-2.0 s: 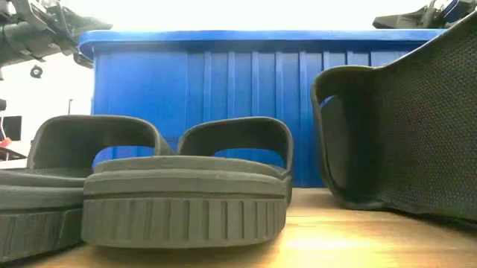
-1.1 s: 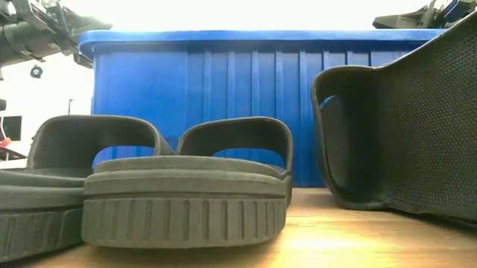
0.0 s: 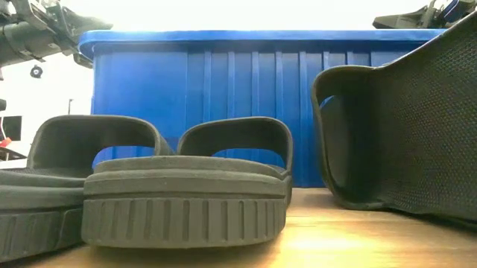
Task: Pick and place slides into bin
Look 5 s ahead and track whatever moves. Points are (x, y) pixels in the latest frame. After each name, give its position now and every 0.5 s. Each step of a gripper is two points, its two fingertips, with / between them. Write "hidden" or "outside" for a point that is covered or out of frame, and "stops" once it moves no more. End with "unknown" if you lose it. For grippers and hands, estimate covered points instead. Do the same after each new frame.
left gripper: (113, 25)/(111, 28) (113, 25)/(111, 28) (113, 25)/(111, 28) (109, 21)/(97, 68) (94, 1)/(86, 46) (101, 0)/(88, 16) outside (112, 0)/(128, 2) (113, 0)/(129, 3) (115, 0)/(131, 7) (116, 0)/(133, 9)
right gripper: (375, 19)/(373, 25) (375, 19)/(373, 25) (375, 19)/(373, 25) (384, 2)/(398, 38) (392, 0)/(409, 23) (395, 0)/(404, 6) outside outside outside outside outside

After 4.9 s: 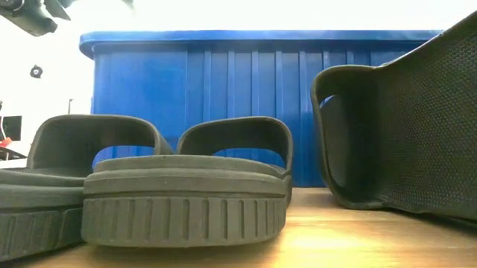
left gripper: (116, 0)/(133, 9) (116, 0)/(133, 10) (117, 0)/(136, 16) (119, 0)/(139, 21) (120, 0)/(140, 22) stops

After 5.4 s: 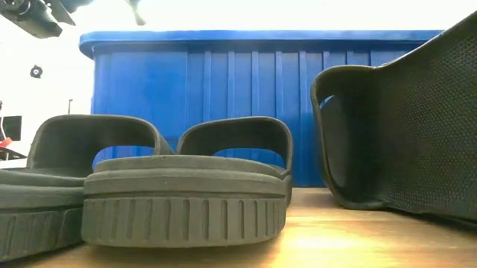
left gripper: (121, 0)/(142, 25) (121, 0)/(142, 24) (124, 0)/(145, 26) (138, 0)/(158, 6) outside outside outside outside outside outside outside

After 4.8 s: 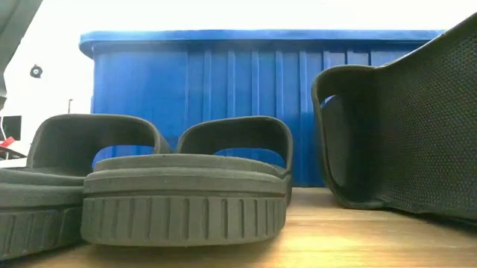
black slide sandal: hidden hidden hidden (323, 2) (241, 25) (210, 31) hidden hidden hidden hidden hidden
left gripper: outside outside outside outside (226, 27)/(216, 33) (212, 30)/(202, 38) (209, 60)/(201, 67) (211, 82)/(203, 90) (213, 87)/(202, 98) (216, 84)/(197, 102) (216, 71)/(196, 93)

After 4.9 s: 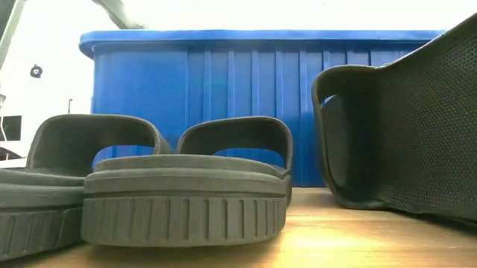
left gripper: (215, 78)/(195, 98) (222, 43)/(200, 71) (228, 28)/(207, 58) (229, 20)/(208, 51) (227, 16)/(207, 47) (227, 15)/(206, 47) (227, 17)/(206, 48) (227, 17)/(206, 48) (227, 18)/(206, 48) (227, 18)/(206, 48) outside

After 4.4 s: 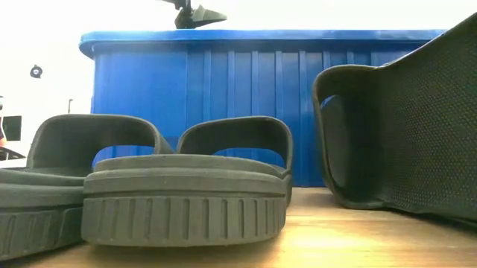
black slide sandal: hidden hidden hidden (306, 6) (304, 9) (301, 10) (297, 9) (274, 18) (228, 34) (208, 31) hidden
left gripper: (227, 18)/(206, 48) outside outside outside outside (286, 1)/(276, 6) (283, 2)/(273, 11) (263, 12)/(252, 20) (230, 31)/(219, 37) (206, 36)/(197, 44) (198, 57)/(189, 65)

